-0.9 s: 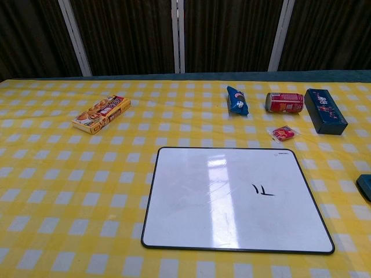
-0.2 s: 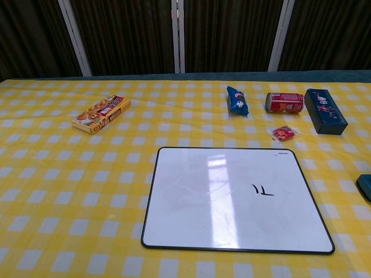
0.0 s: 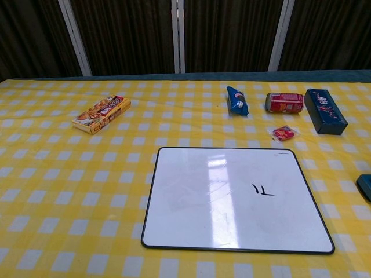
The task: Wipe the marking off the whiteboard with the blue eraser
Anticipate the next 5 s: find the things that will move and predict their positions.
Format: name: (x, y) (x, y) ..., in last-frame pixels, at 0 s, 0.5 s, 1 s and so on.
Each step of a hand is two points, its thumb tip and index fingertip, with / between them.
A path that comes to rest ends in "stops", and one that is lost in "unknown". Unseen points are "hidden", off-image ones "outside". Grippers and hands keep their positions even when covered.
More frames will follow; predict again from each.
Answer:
blue eraser: (370, 189) (370, 189) (370, 186) (350, 170) (296, 164) (283, 175) (275, 203) (281, 184) (282, 174) (268, 200) (314, 174)
right robot hand: outside outside outside (348, 184)/(336, 158) (293, 177)/(281, 153) (280, 189)/(267, 164) (275, 220)/(258, 192) (277, 200)/(263, 173) (276, 188)/(265, 162) (264, 217)/(249, 188) (310, 190)/(296, 160)

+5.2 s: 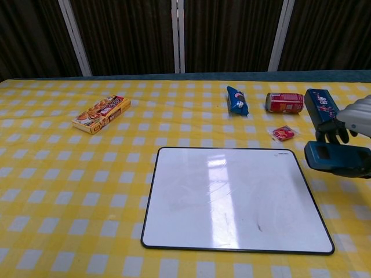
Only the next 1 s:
blue eraser: (339, 158) (347, 164) (336, 167)
right robot hand: (334, 173)/(322, 143) (350, 182)/(322, 142) outside

